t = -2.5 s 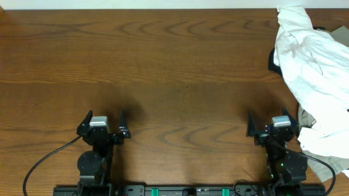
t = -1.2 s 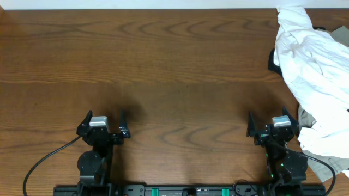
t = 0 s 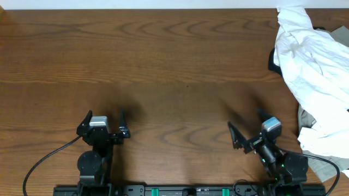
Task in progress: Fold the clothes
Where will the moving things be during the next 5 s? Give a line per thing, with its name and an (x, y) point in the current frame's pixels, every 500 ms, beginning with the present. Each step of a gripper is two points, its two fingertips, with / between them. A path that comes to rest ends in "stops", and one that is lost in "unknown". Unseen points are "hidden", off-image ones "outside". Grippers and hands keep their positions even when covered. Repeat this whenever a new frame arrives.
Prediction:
robot's right gripper: (230, 122)/(255, 108) (226, 132)/(246, 109) (241, 111)/(268, 104) (294, 101)/(328, 113) (331, 116)/outside (343, 128)/outside outside outside outside outside (344, 114)/(344, 114)

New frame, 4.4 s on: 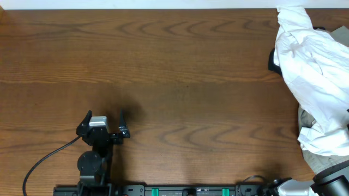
white t-shirt: (322, 82) (320, 81) (305, 77) (265, 71) (236, 69) (227, 74) (226, 75) stops
robot's left gripper: (92, 112)/(120, 110) (92, 112)/(120, 110) (92, 112)/(120, 110) (92, 112)/(120, 110) (92, 112)/(120, 110) (92, 112)/(120, 110) (92, 112)/(120, 110) (92, 112)/(120, 110) (101, 109)/(129, 111) (140, 117)/(157, 132) (138, 104)/(156, 117)
robot's right gripper: outside outside (279, 81)/(279, 81) (196, 84)/(196, 84) (160, 99)/(163, 99) (172, 89)/(189, 90) (267, 73)/(292, 89) (272, 77)/(295, 92) (267, 73)/(290, 85) (265, 75)/(288, 85) (263, 80)/(287, 91)

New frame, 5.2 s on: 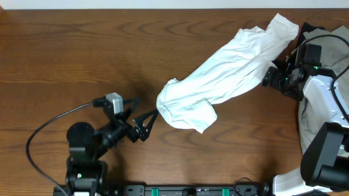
robot's left gripper: (138, 98)/(156, 110) (146, 119)/(168, 118) (149, 118)/(170, 111) (154, 114)/(175, 106) (154, 113)/(175, 105) (154, 113)/(175, 105) (154, 113)/(175, 105) (159, 113)/(172, 107) (166, 115)/(177, 111) (170, 114)/(170, 114) (162, 101)/(162, 101)
robot's right gripper: (263, 80)/(287, 90) (264, 76)/(287, 86) (264, 76)/(287, 86) (266, 74)/(290, 85) (270, 70)/(294, 80) (271, 74)/(294, 81) (265, 75)/(279, 77) (271, 75)/(271, 75) (278, 66)/(278, 66) (274, 66)/(274, 66) (287, 55)/(287, 55)

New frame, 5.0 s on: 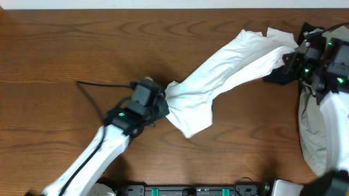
white t-shirt: (225, 76) (224, 83) (218, 89) (209, 99) (201, 93) (199, 65) (190, 54) (179, 48) (189, 56) (196, 58) (197, 59)
robot's left gripper: (162, 101)/(162, 101) (148, 95)/(149, 95) (128, 82)/(128, 82) (95, 80)/(95, 80) (48, 79)/(49, 79) outside outside (80, 16)/(82, 16) (102, 72)/(114, 68) (132, 86)/(154, 82) (144, 98)/(165, 95)
robot's right gripper: (287, 55)/(287, 55) (288, 66)/(288, 66) (302, 66)/(302, 66) (329, 60)/(329, 60) (344, 53)/(344, 53) outside outside (275, 13)/(275, 13) (243, 68)/(270, 72) (277, 62)/(300, 68) (291, 66)/(291, 66)

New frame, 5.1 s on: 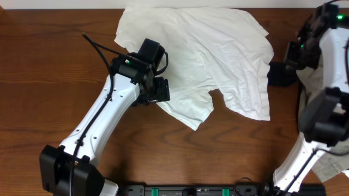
black garment: (294, 65) (294, 65) (299, 68) (306, 70) (310, 74) (306, 75) stops
robot's left gripper: (144, 98)/(165, 96) (144, 98)/(165, 95) (144, 97)/(166, 94) (144, 97)/(166, 94) (143, 98)/(167, 95) (152, 119)/(174, 113) (157, 115)/(178, 109) (149, 108)/(169, 100) (149, 99)/(168, 91) (151, 91)/(164, 85) (154, 91)/(154, 91)
robot's right gripper: (286, 67)/(286, 67) (277, 74)/(277, 74) (282, 75)/(282, 75) (310, 87)/(310, 87) (302, 75)/(325, 85) (280, 56)/(307, 68) (256, 77)/(281, 85) (250, 82)/(274, 91) (250, 80)/(274, 88) (251, 76)/(274, 84) (252, 75)/(275, 83)

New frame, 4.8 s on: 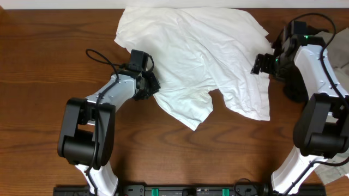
white t-shirt: (197, 59) (197, 59) (197, 59) (197, 59) (197, 60) (188, 70) (183, 77) (182, 81) (185, 84) stops
robot's left gripper: (152, 91)/(157, 89) (154, 91)/(154, 91) (154, 91)/(154, 91) (154, 91)/(154, 91) (151, 99)/(152, 98) (124, 109)/(125, 109) (116, 119)/(116, 119) (110, 119)/(111, 119) (107, 123)/(113, 119) (103, 128)/(117, 118) (112, 117)/(127, 109)
robot's right gripper: (252, 72)/(274, 79) (254, 81)/(276, 89) (250, 97)/(272, 106) (248, 108)/(269, 116) (259, 110)/(259, 110) (266, 106)/(266, 106) (274, 104)/(274, 104) (275, 109)/(275, 109) (285, 107)/(286, 107) (275, 102)/(300, 116) (256, 93)/(280, 103)

